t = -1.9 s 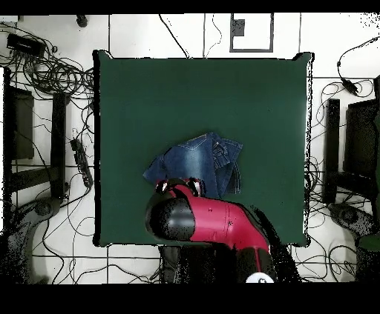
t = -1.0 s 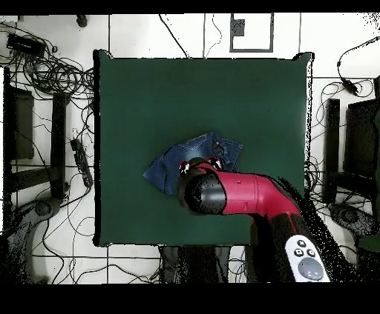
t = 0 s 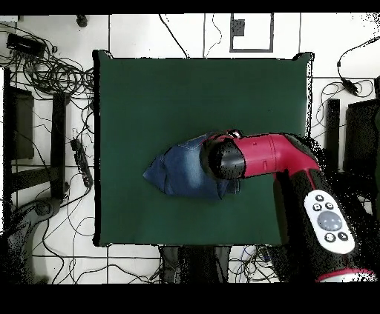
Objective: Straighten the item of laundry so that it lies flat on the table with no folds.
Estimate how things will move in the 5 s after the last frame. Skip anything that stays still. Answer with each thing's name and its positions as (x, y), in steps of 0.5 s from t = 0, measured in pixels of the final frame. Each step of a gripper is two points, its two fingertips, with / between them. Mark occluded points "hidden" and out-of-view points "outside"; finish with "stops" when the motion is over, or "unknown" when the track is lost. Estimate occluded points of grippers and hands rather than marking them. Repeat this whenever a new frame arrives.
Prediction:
gripper: (217, 140)/(230, 135) (221, 146)/(233, 141) (223, 151)/(235, 147) (217, 152)/(228, 149) (214, 153)/(226, 150) (208, 154)/(219, 151) (204, 153)/(215, 150) (208, 152)/(219, 149) (219, 149)/(231, 145) (221, 148)/(232, 144) (217, 152)/(229, 148)

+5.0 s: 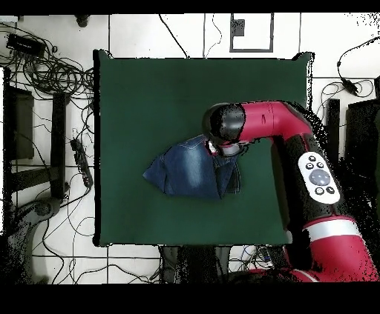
gripper: (218, 151)/(230, 147) (215, 154)/(226, 151) (216, 153)/(227, 150) (215, 153)/(226, 149) (214, 154)/(225, 151) (211, 155)/(222, 152) (212, 154)/(223, 151) (212, 155)/(223, 153) (216, 154)/(217, 154) stops

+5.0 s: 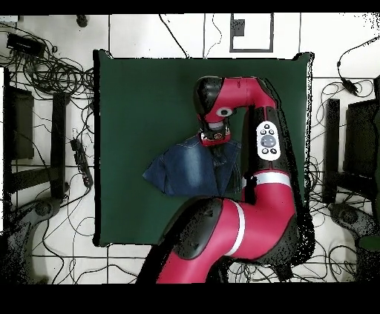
blue jeans: (196, 167) (196, 167) (196, 167) (195, 167) (191, 164) (186, 156) (182, 140) (178, 120) (168, 98) (158, 96) (156, 95)
gripper: (216, 153)/(217, 153) (215, 150)/(215, 150) (216, 151)/(216, 151) (214, 150)/(214, 150) (204, 152)/(204, 152) (184, 150)/(184, 150) (175, 143)/(175, 143) (150, 102)/(150, 102) (125, 75)/(125, 75) (106, 72)/(106, 72) (107, 71)/(107, 71)

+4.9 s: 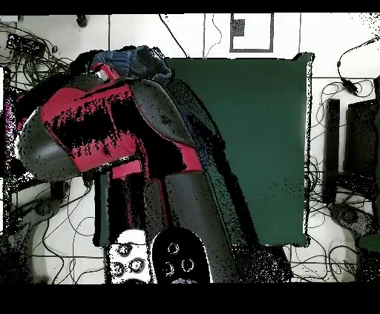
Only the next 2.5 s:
blue jeans: (156, 95) (156, 96) (137, 105) (95, 115) (58, 130) (39, 139)
gripper: (106, 70)/(106, 70) (117, 71)/(117, 71) (83, 80)/(83, 80) (21, 99)/(21, 99) outside outside

